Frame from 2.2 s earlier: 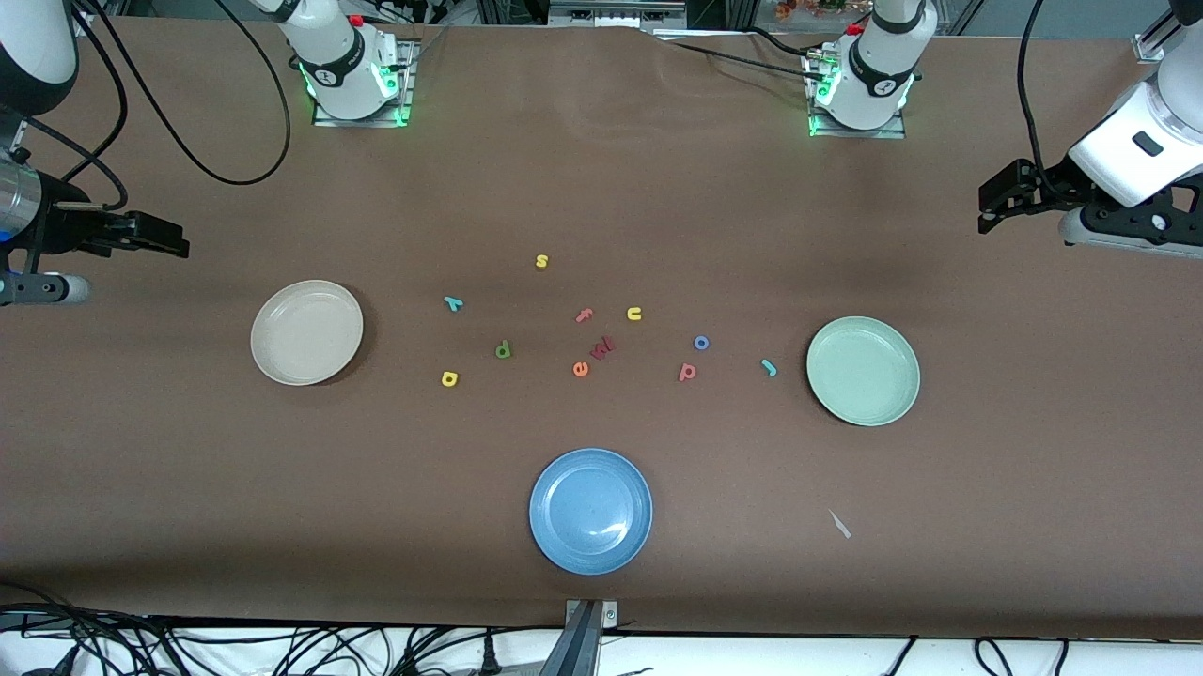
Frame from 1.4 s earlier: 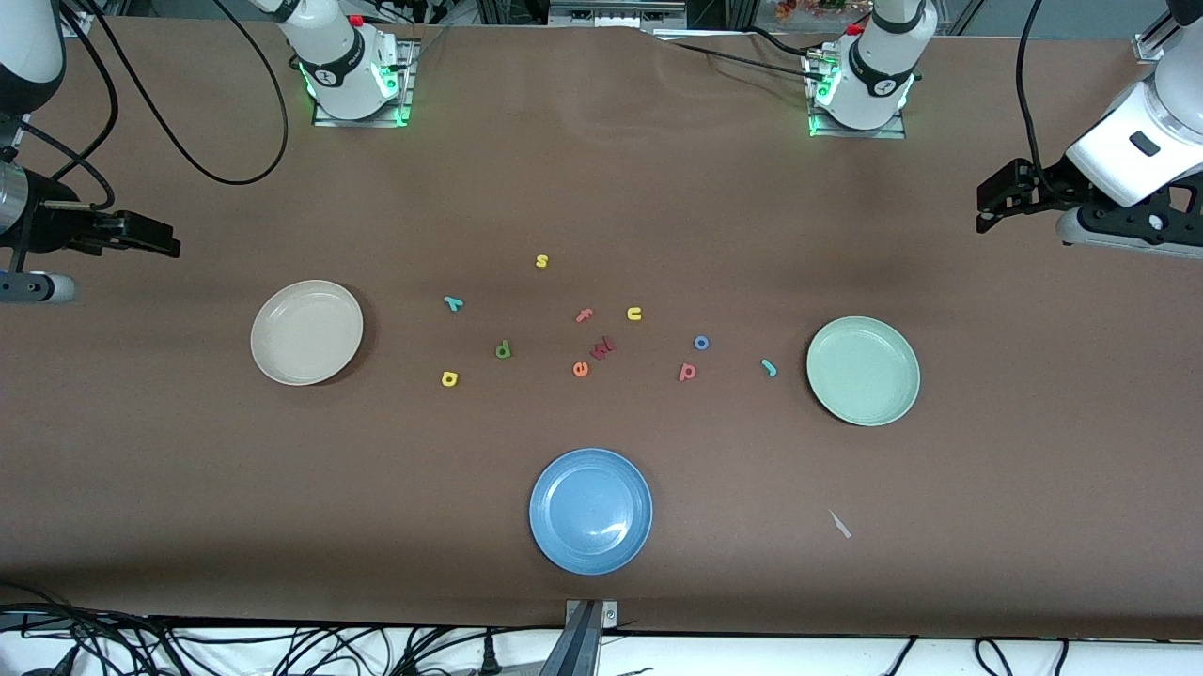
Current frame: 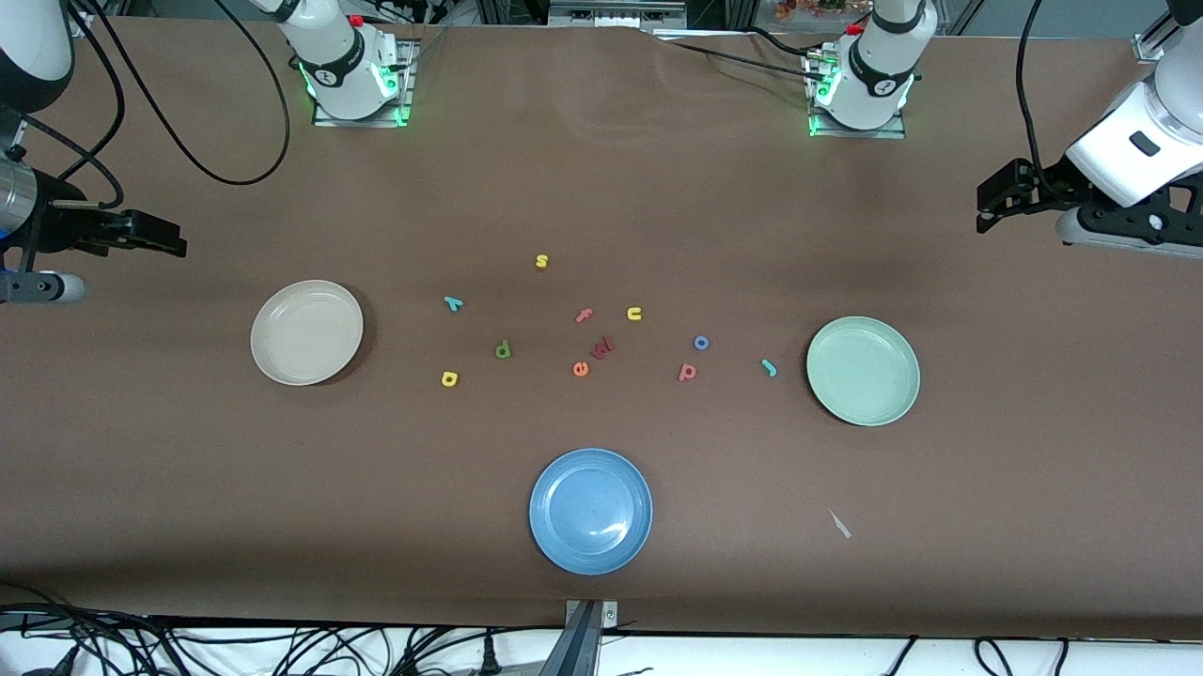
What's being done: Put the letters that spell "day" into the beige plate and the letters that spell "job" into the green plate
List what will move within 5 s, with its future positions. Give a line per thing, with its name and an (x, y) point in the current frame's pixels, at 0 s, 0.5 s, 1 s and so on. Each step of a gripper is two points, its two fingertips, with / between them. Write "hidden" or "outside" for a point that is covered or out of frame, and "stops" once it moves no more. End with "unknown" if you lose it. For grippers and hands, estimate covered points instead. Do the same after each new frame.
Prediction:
robot's left gripper: (980, 227)/(1058, 238) (980, 227)/(1058, 238) (980, 227)/(1058, 238) (978, 226)/(1057, 238) (981, 227)/(1059, 238) (987, 228)/(1065, 238) (986, 228)/(1065, 239) (984, 229)/(1062, 240) (963, 239)/(1037, 250) (888, 242)/(955, 259) (787, 297)/(846, 306)
robot's right gripper: (111, 249)/(182, 250) (111, 249)/(182, 250) (111, 249)/(182, 250) (111, 249)/(181, 250) (111, 249)/(181, 250) (111, 248)/(182, 249) (111, 248)/(182, 249) (114, 248)/(184, 249) (148, 250)/(219, 246) (225, 281)/(290, 278) (308, 340)/(365, 340)

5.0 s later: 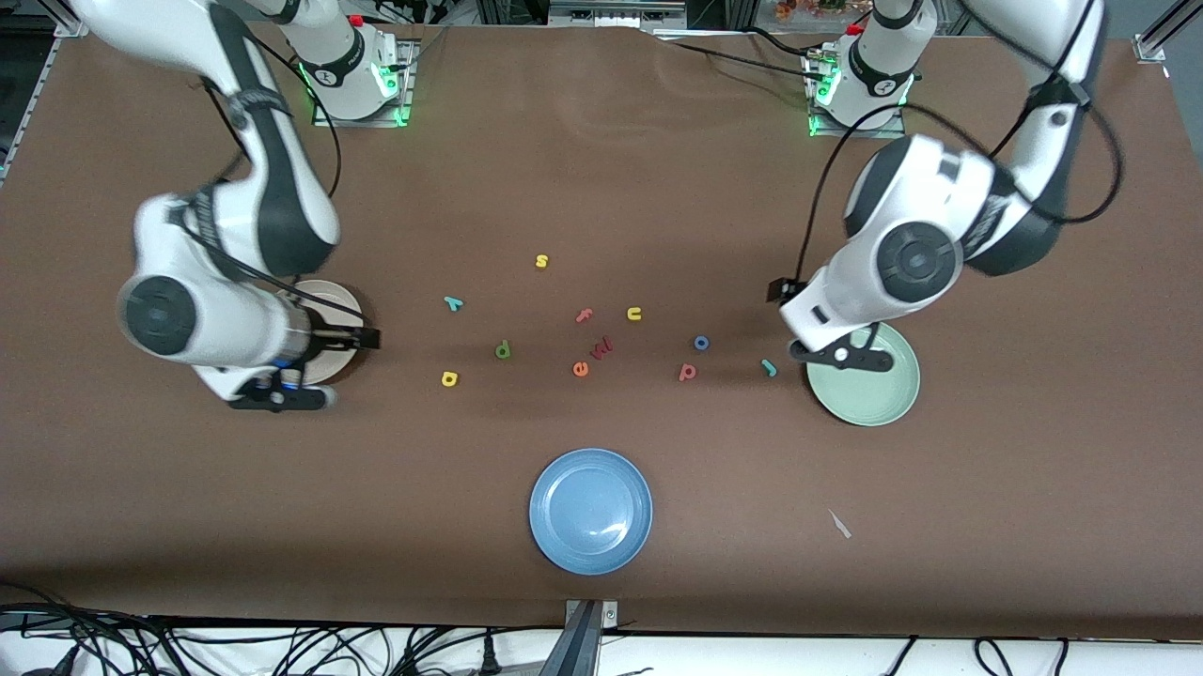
robot's left gripper: (784, 299)/(843, 307) (731, 333)/(784, 329) (740, 349)/(788, 334) (752, 378)/(784, 363) (747, 377)/(778, 362) (755, 370)/(769, 362) (763, 367)/(766, 365) (791, 350)/(795, 349) (837, 353)/(842, 352) (825, 357)/(839, 352) (795, 363)/(841, 345)
robot's right gripper: (312, 341)/(369, 342) (391, 359)/(443, 365) (411, 368)/(459, 381) (416, 376)/(462, 389) (418, 378)/(463, 391) (426, 377)/(467, 389) (431, 379)/(463, 388) (439, 381)/(455, 385) (437, 376)/(450, 380) (348, 364)/(363, 365) (286, 340)/(301, 339)

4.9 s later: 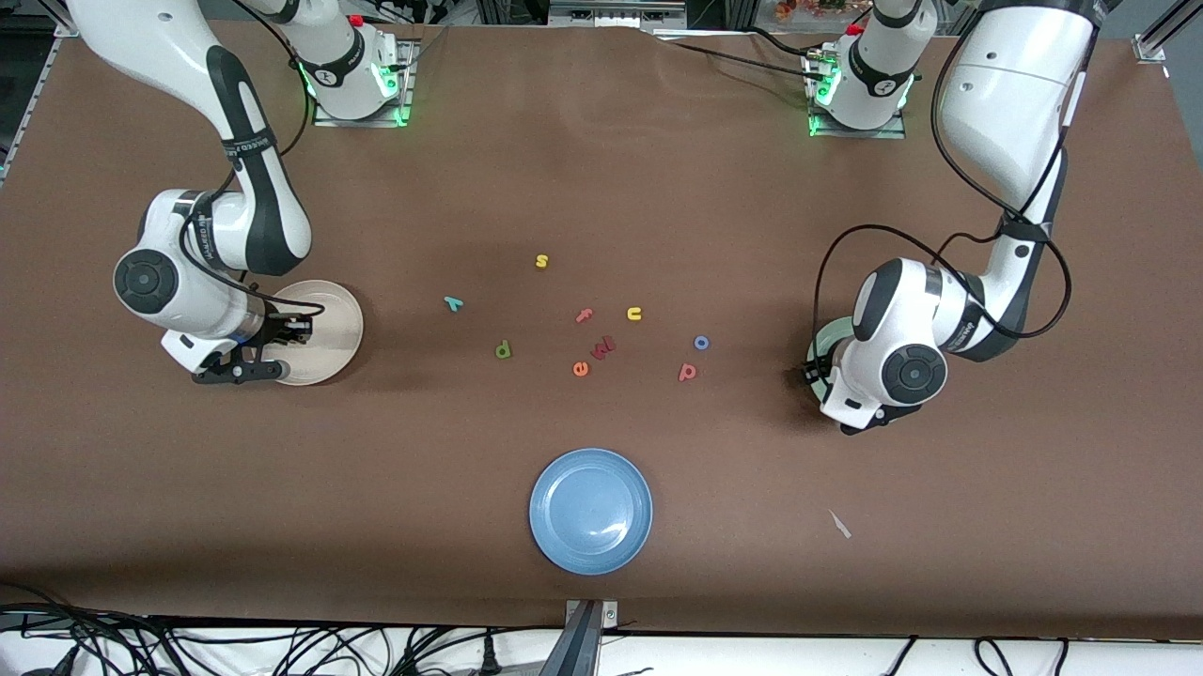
robot's left gripper: (803, 365)/(847, 348) (735, 349)/(782, 328) (681, 348)/(724, 324) (676, 345)/(711, 327) (681, 343)/(707, 328) (683, 346)/(706, 333) (690, 344)/(701, 338) (722, 335)/(734, 329) (799, 336)/(813, 333) (873, 346)/(887, 346) (871, 357)/(885, 359)
robot's right gripper: (286, 341)/(301, 340) (293, 332)/(333, 327) (346, 325)/(395, 325) (386, 318)/(434, 310) (400, 315)/(443, 293) (415, 311)/(455, 286) (427, 309)/(463, 285) (432, 312)/(462, 292) stops

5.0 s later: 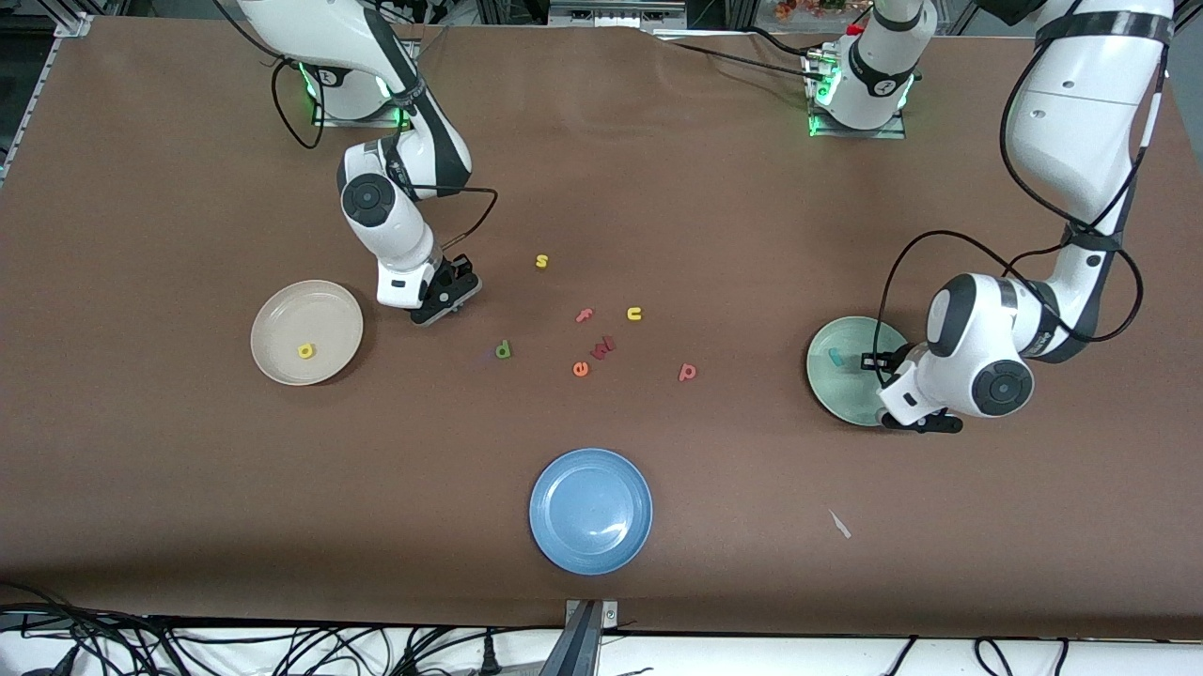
teal letter y: (453, 302) (454, 306) (445, 317) hidden hidden (325, 330) hidden (325, 330) stops
robot's left gripper: (871, 358)/(884, 359) (852, 354)/(898, 359) (782, 337)/(835, 343) (697, 336)/(747, 350) (674, 366)/(722, 379) (666, 366)/(705, 380) (666, 364)/(702, 378) (678, 371)/(690, 375) (715, 361)/(728, 366) (817, 367)/(831, 373) (856, 384)/(868, 391)
robot's right gripper: (441, 310)/(460, 298) (447, 308)/(457, 302) (448, 311)/(454, 307) (360, 326)/(367, 323) (306, 319)/(323, 315) (324, 332)/(375, 329) (411, 344)/(460, 348) (446, 353)/(495, 354) (470, 348)/(518, 344) (475, 350)/(514, 346) (488, 347)/(517, 343)

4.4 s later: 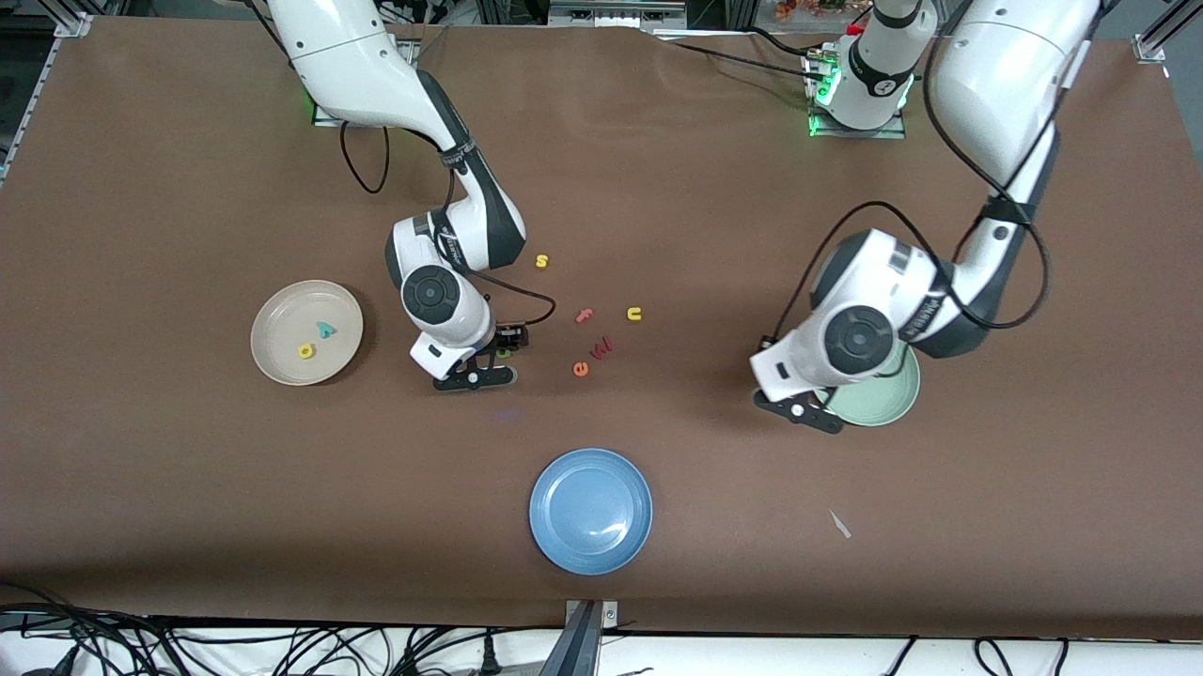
green letter d: (504, 349) hidden hidden hidden (423, 361) (376, 363) (316, 365) hidden hidden (301, 366) (301, 366)
robot's left gripper: (788, 361)/(802, 366) (860, 381)/(873, 388) (852, 388)/(867, 397) (846, 375)/(893, 401) (878, 374)/(936, 401) (885, 367)/(952, 388) (928, 276)/(1003, 292) (956, 255)/(1030, 263) (955, 244)/(1031, 253) (961, 259)/(1035, 267) (978, 264)/(1056, 271)
robot's right gripper: (471, 350)/(513, 346) (486, 347)/(518, 343) (493, 347)/(512, 344) (497, 350)/(510, 349) (442, 351)/(456, 351) (345, 346)/(359, 350) (275, 350)/(292, 352) (275, 351)/(326, 356) (306, 332)/(362, 342) (299, 316)/(360, 325) (225, 290)/(292, 287)

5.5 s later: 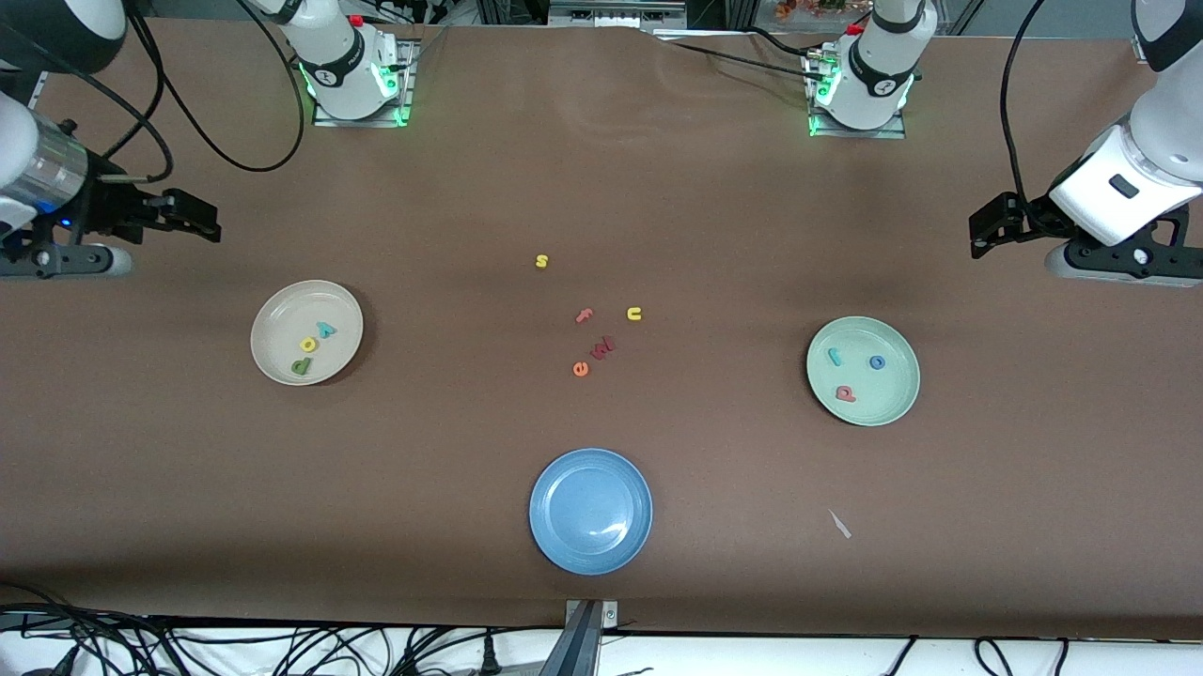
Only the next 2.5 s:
robot's right gripper: (144, 237)/(215, 235) (117, 217)/(189, 216) stops

